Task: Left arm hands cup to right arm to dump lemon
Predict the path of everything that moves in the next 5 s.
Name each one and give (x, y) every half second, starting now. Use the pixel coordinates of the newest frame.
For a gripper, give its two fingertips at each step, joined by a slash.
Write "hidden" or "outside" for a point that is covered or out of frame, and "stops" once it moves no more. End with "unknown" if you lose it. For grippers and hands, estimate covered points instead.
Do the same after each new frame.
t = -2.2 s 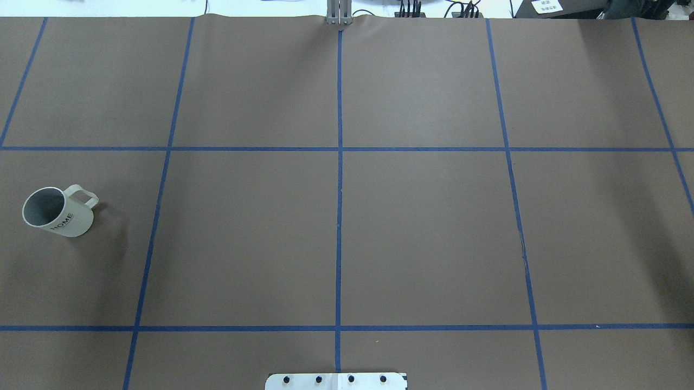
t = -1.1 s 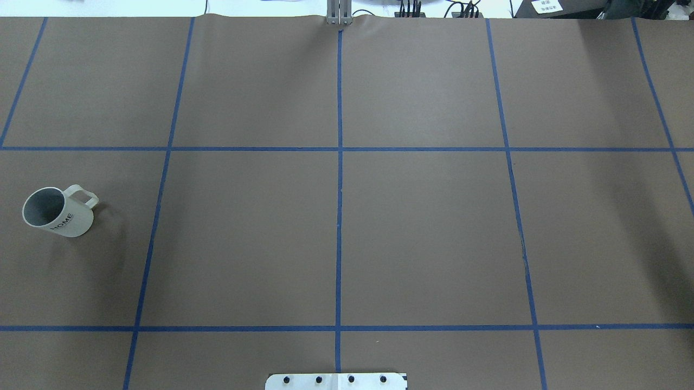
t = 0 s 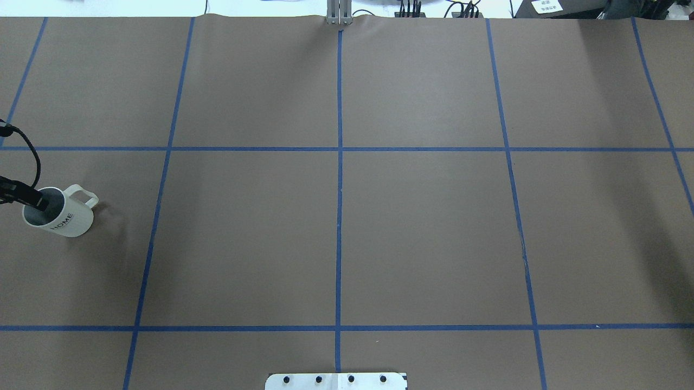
white mug: (60, 212) (60, 212) (71, 206) (131, 169) (198, 140) (271, 120) (306, 122) (326, 134) (342, 154) (350, 168) (356, 176)
yellow lemon: hidden hidden hidden hidden hidden hidden (307, 128) (326, 139) (342, 158) (348, 172) (355, 180)
robot's left gripper: (14, 198)/(47, 207) (34, 206)/(40, 208) (46, 207)/(48, 207) (90, 174)/(92, 173) (175, 146)/(177, 146) (249, 127)/(251, 126) (285, 129)/(287, 128) (305, 139)/(307, 138) (323, 163)/(325, 162) (329, 174)/(330, 173) (336, 184)/(339, 183)
robot's right gripper: outside outside outside (644, 143)/(676, 136) (548, 123)/(582, 117) (449, 149)/(487, 136) (374, 192)/(416, 178) (348, 203)/(390, 190) (342, 199)/(385, 187) stops

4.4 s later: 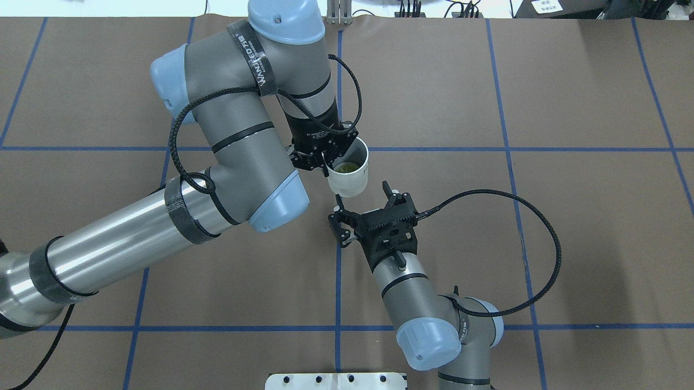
white mug: (348, 167) (355, 174) (361, 182) (365, 186) (366, 188) (378, 186) (414, 177) (495, 170) (650, 178) hidden hidden
yellow lemon: (347, 170) (353, 178) (360, 187) (364, 192) (367, 194) (378, 191) (410, 184) hidden hidden hidden hidden
robot's left gripper: (327, 172)/(329, 171) (335, 182)/(337, 181) (340, 190)/(342, 190) (344, 196)/(346, 196) (347, 196)/(350, 195) (344, 191)/(358, 186) (314, 146)/(363, 124) (306, 137)/(354, 114) (304, 138)/(351, 116) stops
robot's right gripper: (340, 198)/(383, 186) (340, 200)/(383, 187) (341, 200)/(383, 188) (341, 200)/(384, 187) (343, 199)/(383, 187) (345, 199)/(382, 188) (360, 188)/(398, 178) (471, 177)/(506, 171) (627, 184)/(652, 181) outside outside

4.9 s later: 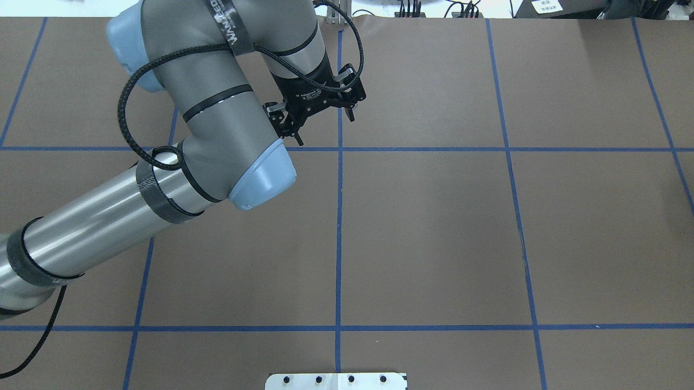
robot's left gripper: (303, 140)/(349, 118) (304, 142)/(349, 121) (304, 143)/(350, 122) (306, 141)/(353, 120) (308, 140)/(355, 118) (310, 136)/(357, 114) (317, 128)/(365, 105) (315, 119)/(364, 96) stops

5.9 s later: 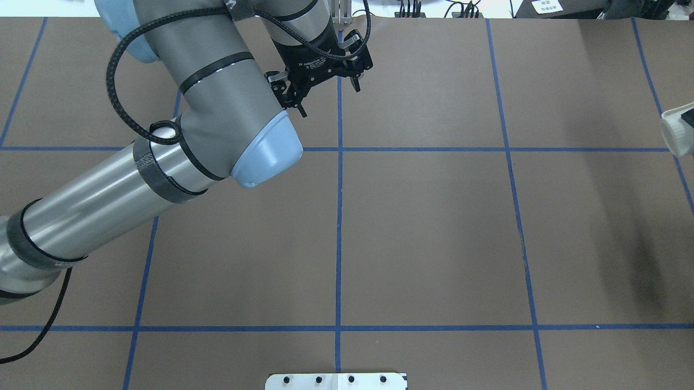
white mug: (687, 128) (600, 91) (485, 92) (410, 115) (384, 129) (380, 126) (378, 121) (380, 118) (382, 117) stops
robot's left gripper: (306, 112)/(354, 89) (293, 100)/(341, 79) (302, 94)/(349, 74) (320, 88)/(368, 70) (341, 107)/(391, 91) (337, 121)/(383, 106) (340, 128)/(380, 115) (343, 129)/(371, 120) (348, 129)/(367, 122) (350, 128)/(368, 122) (354, 127)/(365, 123)
robot's right gripper: (687, 113)/(687, 136) (569, 87)/(592, 98) (435, 100)/(470, 104) (380, 128)/(418, 128) (360, 137)/(398, 137) (357, 134)/(396, 133) (353, 125)/(393, 124) stops

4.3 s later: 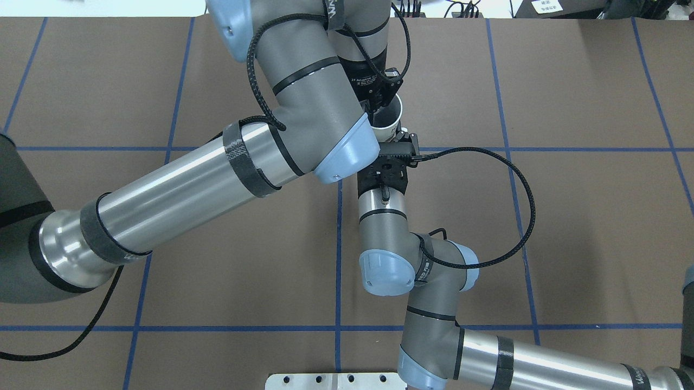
white mug: (382, 117) (384, 115) (386, 112) (390, 103) (358, 84) (270, 96) (137, 143) (65, 187) (51, 203) (50, 210) (48, 211)
robot's left gripper: (349, 128)/(368, 122) (351, 128)/(367, 122) (359, 125)/(361, 124) (364, 110)/(367, 109) (352, 71)/(354, 70) (240, 103)/(242, 103) (109, 141)/(111, 141) (35, 185)/(37, 185) (23, 202)/(25, 202) (21, 208)/(27, 208) outside/(29, 175)
robot's right gripper: (355, 121)/(395, 121) (356, 121)/(396, 122) (353, 124)/(393, 124) (356, 134)/(401, 133) (365, 142)/(408, 140) (396, 111)/(437, 109) (452, 96)/(491, 92) (503, 101)/(542, 95) (513, 106)/(553, 100) (524, 104)/(565, 100) (557, 100)/(601, 98)

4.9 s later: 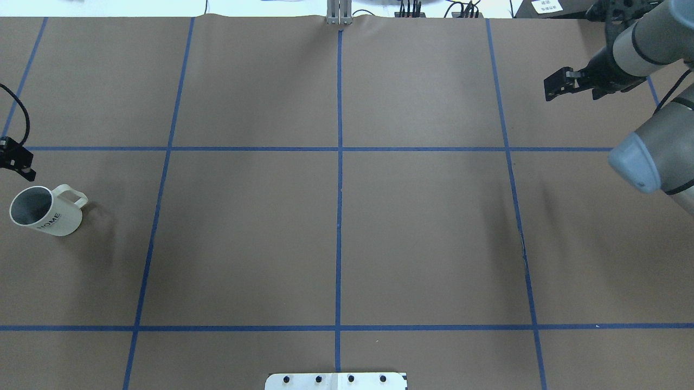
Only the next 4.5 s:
robot's left gripper: outside/(33, 181) outside outside outside outside outside outside outside stops
robot's right gripper: (550, 100)/(594, 98) (642, 121)/(688, 115) outside outside outside outside outside outside outside outside

